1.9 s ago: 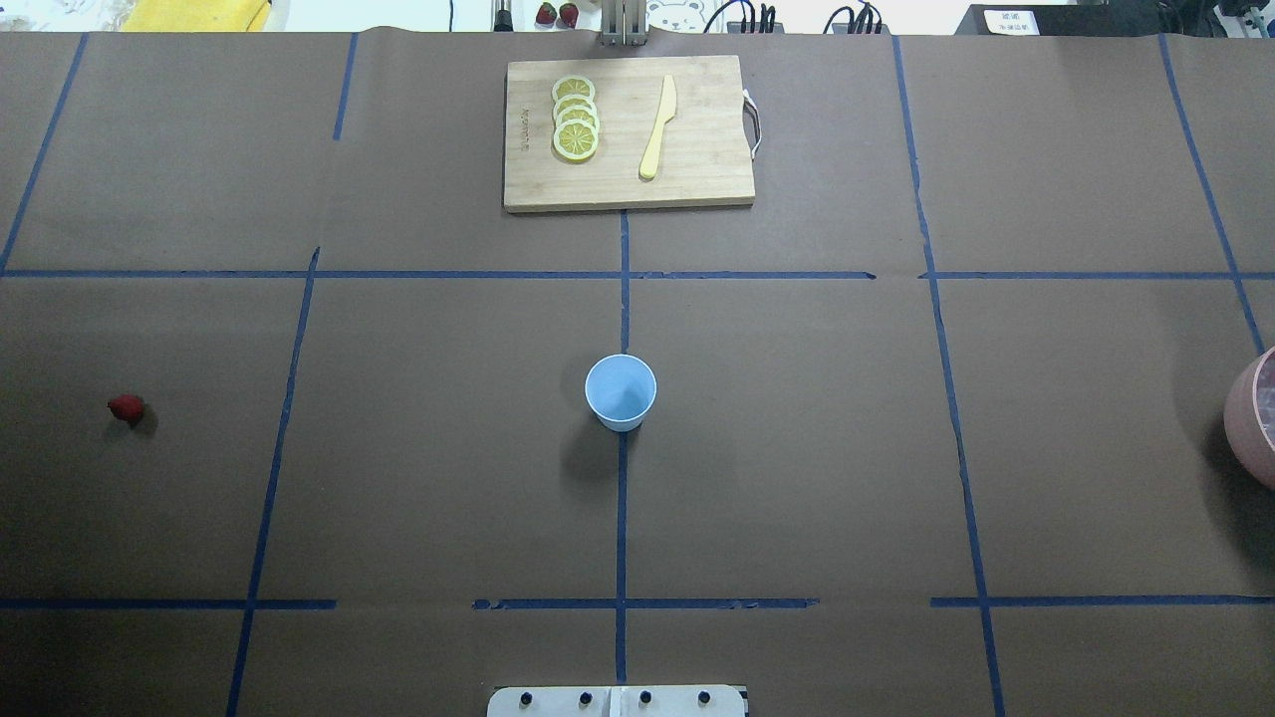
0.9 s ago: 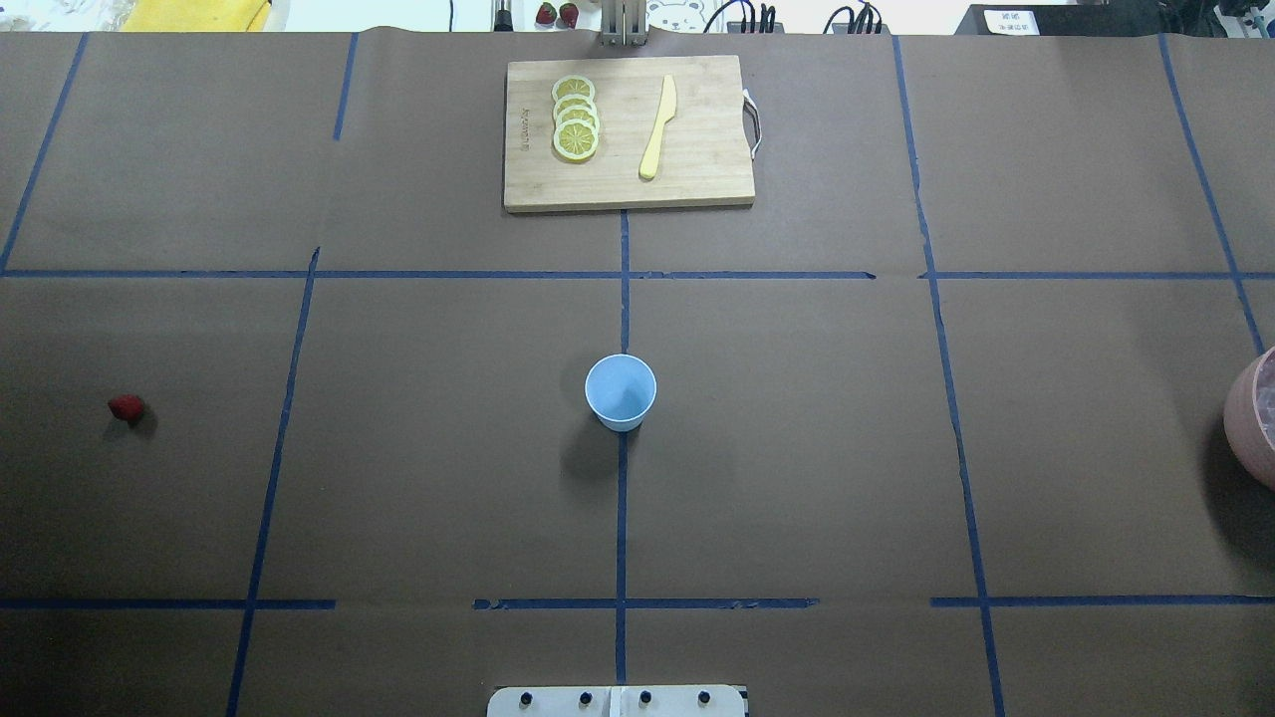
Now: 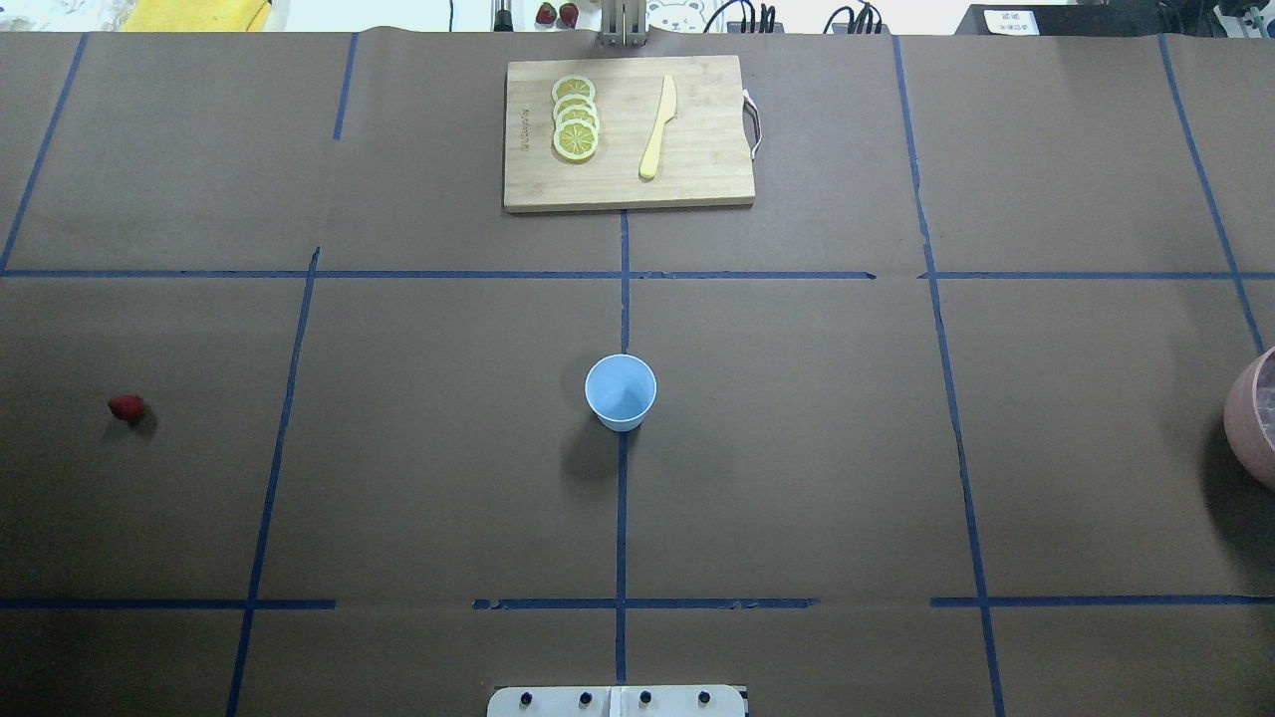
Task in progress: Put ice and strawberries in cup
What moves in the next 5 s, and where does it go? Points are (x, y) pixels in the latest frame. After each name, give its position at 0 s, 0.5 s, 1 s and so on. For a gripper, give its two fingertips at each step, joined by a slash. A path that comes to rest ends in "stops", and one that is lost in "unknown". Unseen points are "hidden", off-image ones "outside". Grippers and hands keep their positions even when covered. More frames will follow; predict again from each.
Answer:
robot's right gripper: outside outside outside outside outside outside (1063, 276)/(1081, 275) (781, 339)/(801, 340) (628, 385)/(649, 387) (603, 382)/(623, 384) (597, 381)/(631, 385)

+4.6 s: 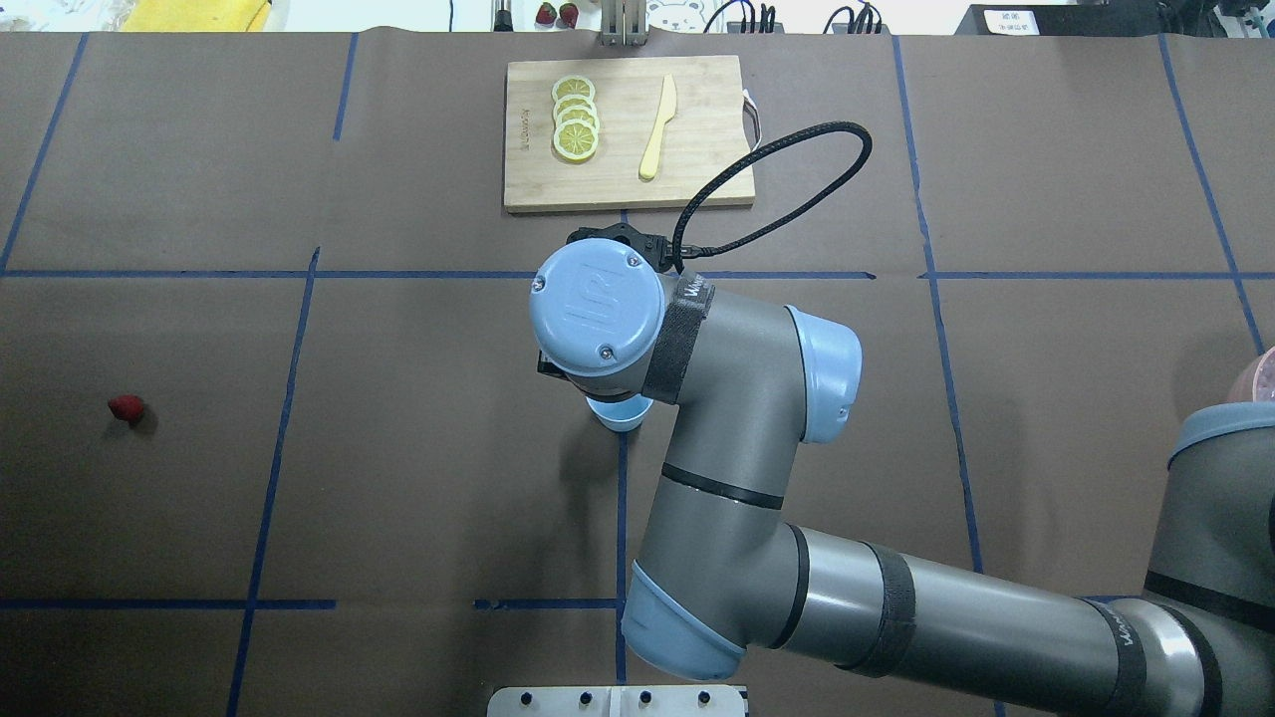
robot's right gripper: (604, 381)/(624, 383) (593, 382)/(634, 386) (581, 364)/(665, 372) (719, 309)/(803, 303) (974, 306)/(1051, 280) (1201, 377)/(1267, 343) (1271, 435)/outside outside outside stops

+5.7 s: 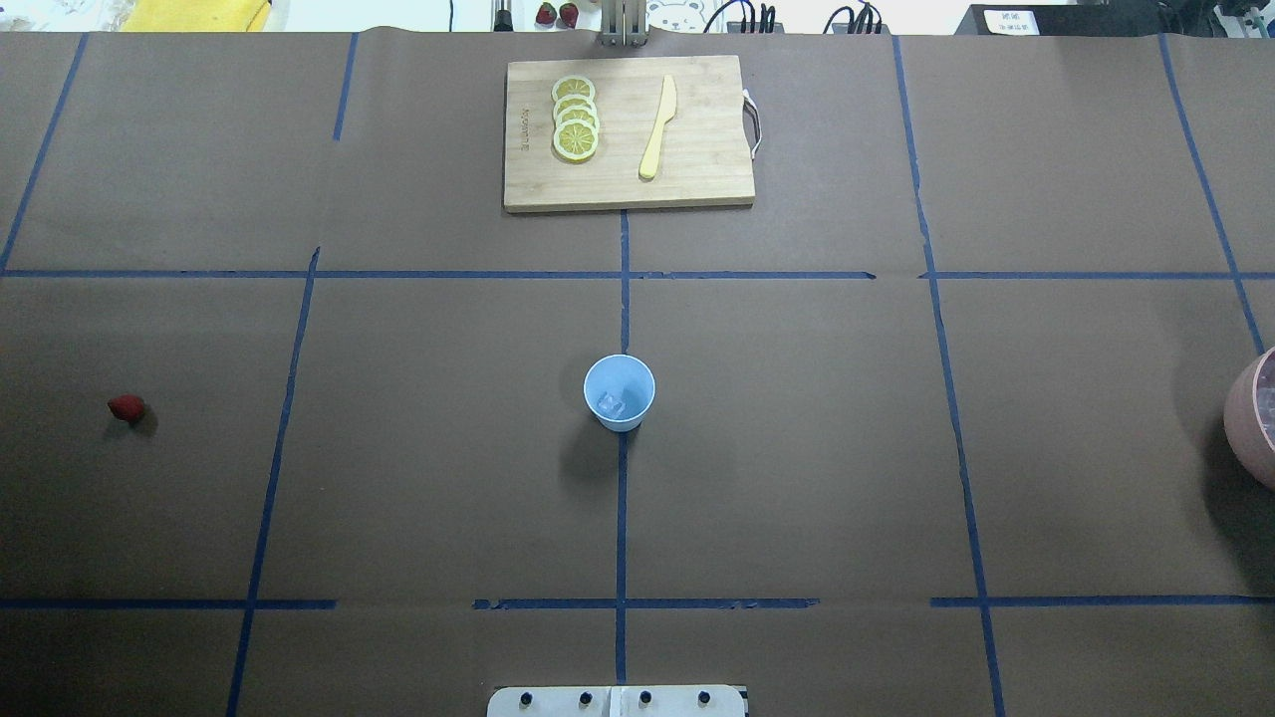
clear ice cube: hidden hidden hidden hidden hidden (765, 347) hidden hidden hidden hidden (626, 406)
robot's right gripper: outside outside outside outside (1064, 283)/(1083, 281) (777, 338)/(797, 338) (624, 372)/(645, 374) (616, 385)/(636, 387) (614, 390)/(633, 392) (599, 389)/(645, 393) (608, 355)/(691, 362)

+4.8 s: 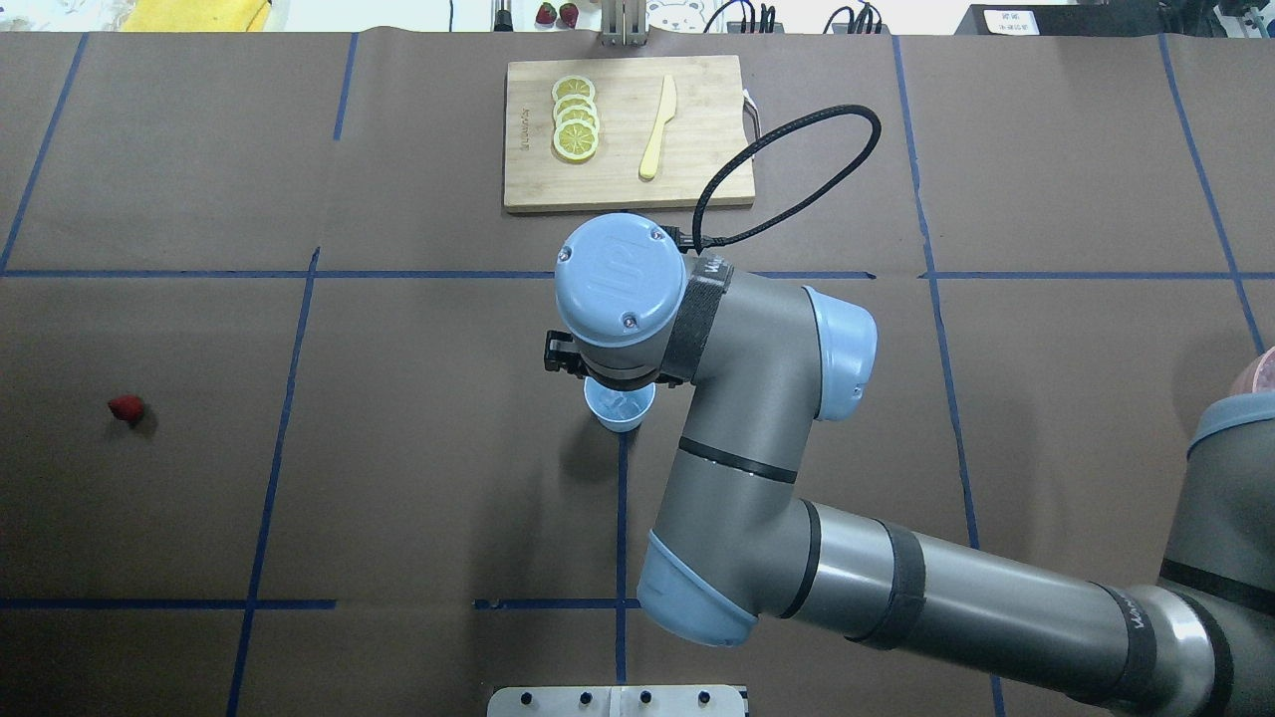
robot's right gripper: (588, 371)/(668, 378) (710, 335)/(794, 332) (952, 323)/(1030, 301) (1200, 355)/(1268, 323) outside outside outside outside outside outside outside

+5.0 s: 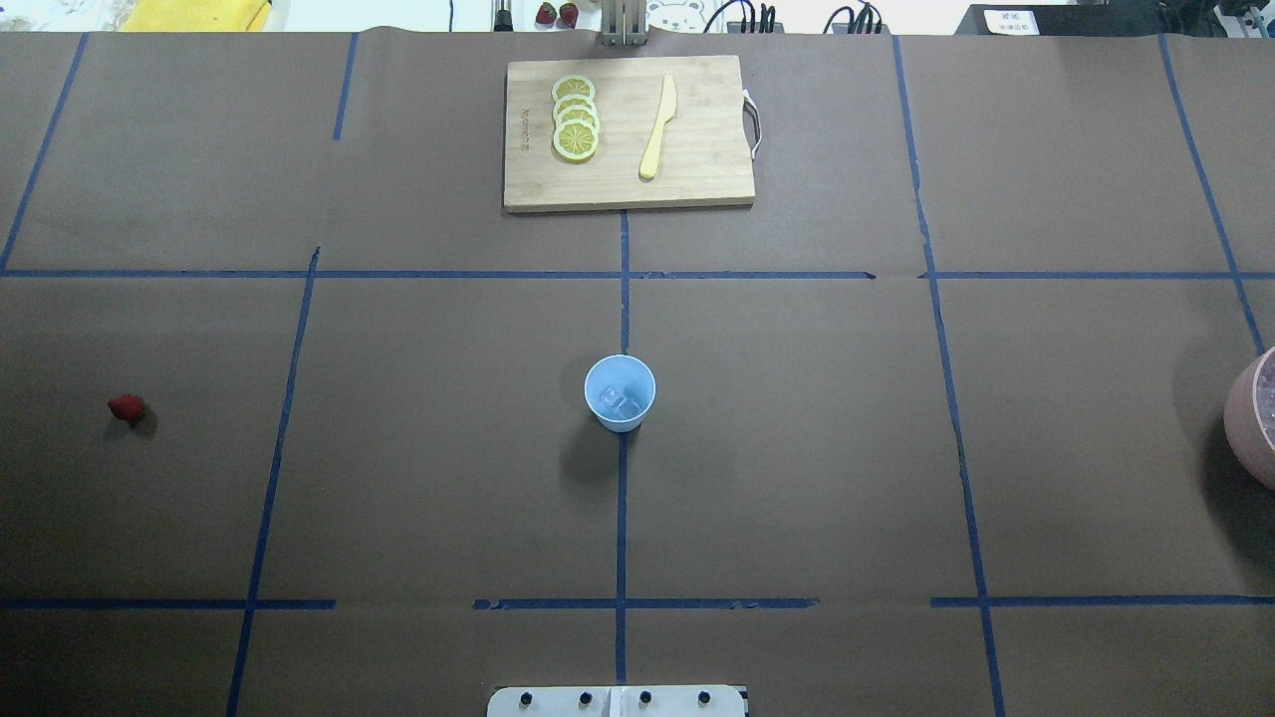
clear ice cube: hidden hidden hidden (1042, 305) (895, 335) (680, 364) hidden hidden (612, 402) stops
robot's right gripper: outside outside outside (1147, 298)/(1165, 296) (876, 333)/(895, 333) (665, 359)/(685, 361) (606, 373)/(626, 376) (597, 380)/(632, 385) (582, 358)/(663, 369) (679, 260)/(763, 267) (914, 189)/(995, 180)

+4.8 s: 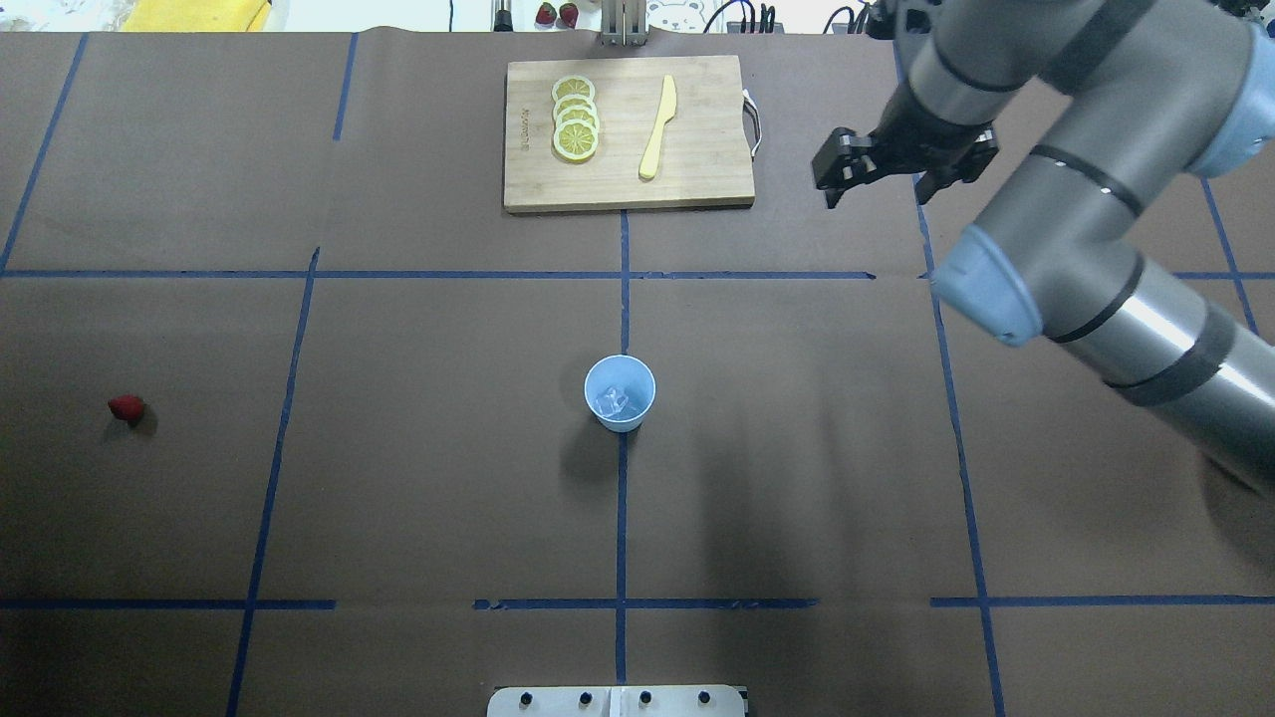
robot's left gripper: outside outside outside outside outside/(22, 331) (43, 359)/(115, 368) (84, 384)/(155, 390) (98, 400)/(168, 407) (99, 403)/(169, 411) (104, 404)/(167, 412) (127, 407)/(152, 410)
robot's right gripper: (832, 204)/(914, 199) (1113, 192)/(1188, 172) outside outside stops

